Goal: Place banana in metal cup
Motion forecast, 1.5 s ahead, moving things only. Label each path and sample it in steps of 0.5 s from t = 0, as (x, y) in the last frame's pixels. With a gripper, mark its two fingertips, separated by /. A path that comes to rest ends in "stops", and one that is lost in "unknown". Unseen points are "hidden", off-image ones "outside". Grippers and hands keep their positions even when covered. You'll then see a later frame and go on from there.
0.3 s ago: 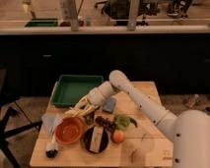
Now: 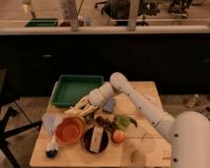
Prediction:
yellow banana: (73, 112) (77, 111) (79, 110) (81, 110)
robot's right gripper: (77, 112)/(76, 111) (80, 112)/(79, 111) (82, 111)/(82, 110) (85, 115)/(81, 104)

